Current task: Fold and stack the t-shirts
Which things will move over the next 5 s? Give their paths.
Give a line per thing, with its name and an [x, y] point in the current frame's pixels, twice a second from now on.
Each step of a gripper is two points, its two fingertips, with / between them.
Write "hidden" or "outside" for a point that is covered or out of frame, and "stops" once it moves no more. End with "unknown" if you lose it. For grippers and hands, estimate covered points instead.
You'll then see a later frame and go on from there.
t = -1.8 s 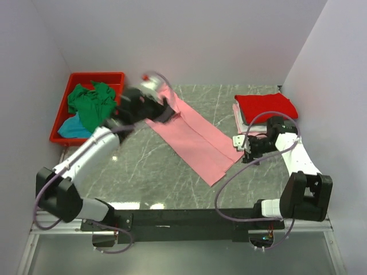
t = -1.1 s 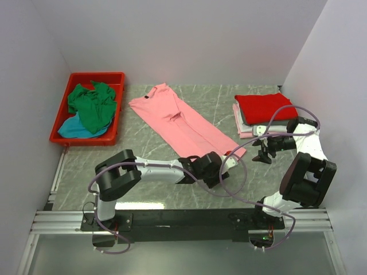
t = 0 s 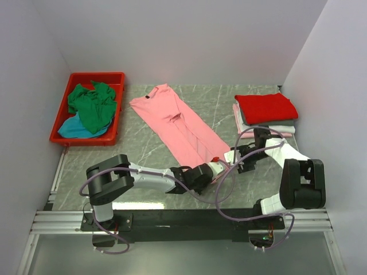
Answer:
pink t-shirt: [182, 133] [181, 135] [185, 150] [185, 155] [185, 155] [186, 156] [186, 156] [186, 156] [185, 155] [185, 149] [182, 142]
robot's left gripper: [205, 184]/[205, 184] [203, 189]/[203, 189] [203, 210]/[203, 210] [199, 208]/[199, 208] [202, 218]/[202, 219] [204, 216]/[208, 224] [206, 218]/[210, 225] [207, 219]/[207, 219] [202, 215]/[202, 215] [190, 176]/[190, 176] [172, 151]/[172, 151]
robot's right gripper: [239, 169]/[235, 157] [233, 163]/[233, 163] [240, 180]/[240, 180] [237, 184]/[237, 184] [239, 189]/[239, 189] [241, 192]/[241, 192] [240, 191]/[240, 191] [240, 192]/[240, 192] [233, 183]/[233, 183] [221, 159]/[221, 159] [207, 133]/[207, 133]

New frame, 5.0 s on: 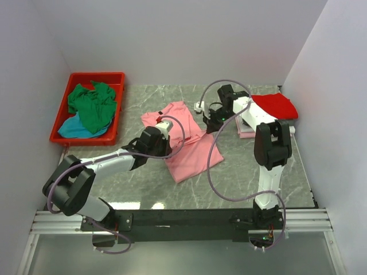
robot's left gripper: [172, 151]/[172, 151] [168, 146]/[168, 146] [165, 139]/[165, 139] [164, 137]/[164, 137] [143, 114]/[160, 117] [179, 172]/[187, 184] [175, 169]/[182, 178] [181, 167]/[189, 177] [174, 165]/[183, 174] [178, 174]/[182, 180] [175, 173]/[180, 178]
robot's right gripper: [207, 133]/[207, 133] [200, 125]/[200, 125] [199, 124]/[199, 124] [198, 123]/[198, 122] [196, 119]/[201, 111] [224, 154]/[220, 143] [223, 160]/[219, 148] [223, 160]/[219, 148] [223, 160]/[219, 149] [224, 161]/[219, 149] [222, 166]/[217, 155]

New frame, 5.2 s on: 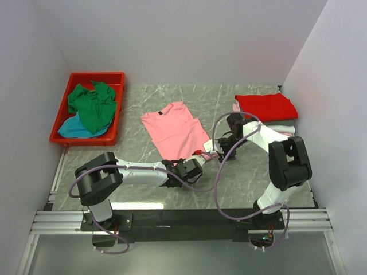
pink t-shirt: [180, 138] [180, 138] [180, 138] [182, 144] [188, 154] [186, 146] [184, 137] [181, 134] [179, 132] [177, 128] [176, 126]
robot's left gripper: [177, 174]/[178, 176] [178, 175]/[178, 175] [177, 175]/[177, 175] [182, 186]/[182, 186] [183, 190]/[183, 190] [168, 147]/[168, 147] [161, 134]/[161, 134] [155, 130]/[155, 130] [152, 125]/[152, 125] [150, 120]/[150, 120] [148, 119]/[148, 119]
robot's right gripper: [221, 162]/[216, 152] [218, 159]/[214, 151] [214, 153]/[214, 153] [220, 165]/[220, 165] [224, 169]/[224, 169] [208, 132]/[208, 132] [199, 117]/[199, 117] [193, 112]/[193, 112] [190, 110]/[190, 110] [189, 107]/[189, 107] [189, 104]/[189, 104]

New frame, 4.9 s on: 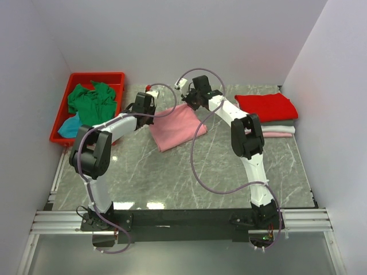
pink t-shirt: [176, 127] [175, 123] [174, 123] [174, 123] [174, 123] [174, 123] [174, 123] [174, 123] [174, 123] [174, 127] [177, 134]
robot's left gripper: [149, 118]/[149, 118] [147, 115]/[147, 115] [145, 113]/[148, 113] [132, 106]/[147, 102] [150, 145]/[160, 142] [155, 144]/[164, 142] [153, 142]/[162, 140] [158, 142]/[162, 142] [163, 142]/[163, 142] [161, 146]/[161, 146] [155, 158]/[160, 155]
robot's right gripper: [189, 105]/[189, 105] [188, 101]/[188, 101] [187, 103]/[189, 101] [198, 100]/[206, 95] [198, 121]/[204, 118] [199, 124]/[205, 122] [199, 125]/[204, 124] [199, 124]/[203, 123] [199, 126]/[199, 126] [202, 130]/[202, 130] [207, 142]/[210, 141]

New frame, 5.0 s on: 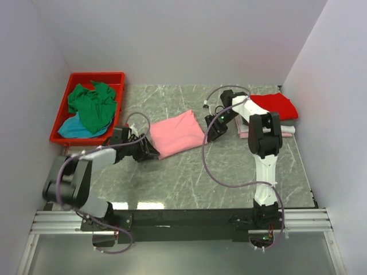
pink t-shirt: [177, 135] [177, 135] [177, 136] [177, 135] [177, 135] [177, 135] [172, 139] [191, 129] [218, 118] [234, 109] [242, 103]
robot's left gripper: [154, 157]/[159, 154] [157, 143]/[159, 142] [164, 151]/[165, 150] [159, 149]/[160, 148] [123, 120]/[139, 116] [111, 132]/[130, 129] [109, 131]/[128, 129] [110, 131]/[129, 131] stops
robot's right gripper: [208, 141]/[211, 140] [194, 133]/[194, 133] [184, 145]/[184, 145] [195, 139]/[195, 139] [199, 121]/[207, 118] [191, 122]/[202, 122] [186, 133]/[187, 133] [203, 121]/[203, 121] [229, 105]/[229, 105] [240, 96]/[240, 96] [248, 89]/[248, 89]

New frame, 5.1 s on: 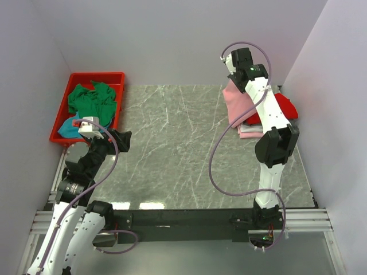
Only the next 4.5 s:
pink t-shirt: [243, 101] [248, 97] [253, 95] [256, 95] [259, 98] [260, 100] [260, 101] [263, 101] [264, 103] [265, 105]
robot's right gripper: [249, 87]/[249, 87] [256, 82]/[256, 82] [262, 79]/[262, 79] [267, 79]/[267, 79] [268, 82]/[268, 82] [270, 83]/[270, 83] [269, 81]/[269, 81] [275, 84]/[275, 84] [282, 89]/[282, 89] [282, 92]/[294, 85]

